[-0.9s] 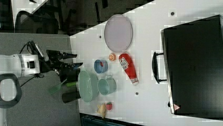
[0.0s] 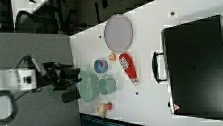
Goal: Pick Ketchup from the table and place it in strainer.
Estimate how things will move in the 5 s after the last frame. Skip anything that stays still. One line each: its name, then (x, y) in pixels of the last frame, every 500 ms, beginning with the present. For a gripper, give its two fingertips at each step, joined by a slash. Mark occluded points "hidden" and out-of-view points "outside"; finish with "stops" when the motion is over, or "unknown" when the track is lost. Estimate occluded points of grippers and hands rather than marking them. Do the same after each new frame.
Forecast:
red ketchup bottle: (129, 68) (129, 68) (128, 68) (128, 68) (127, 68) (127, 68) (126, 69) (109, 72) (89, 76) (73, 80) (75, 84)
robot gripper: (73, 66)/(82, 80) (99, 68)/(104, 72) (111, 69)/(116, 70) (117, 69)/(123, 70) (123, 70)/(131, 70) (125, 69)/(132, 68) (123, 67)/(130, 66) (107, 70)/(114, 70) (87, 75)/(94, 74) (72, 79)/(79, 79) (74, 84)/(81, 84)

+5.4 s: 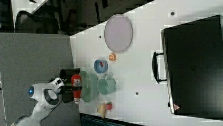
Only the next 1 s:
red ketchup bottle: (76, 87) (83, 87) (88, 86)

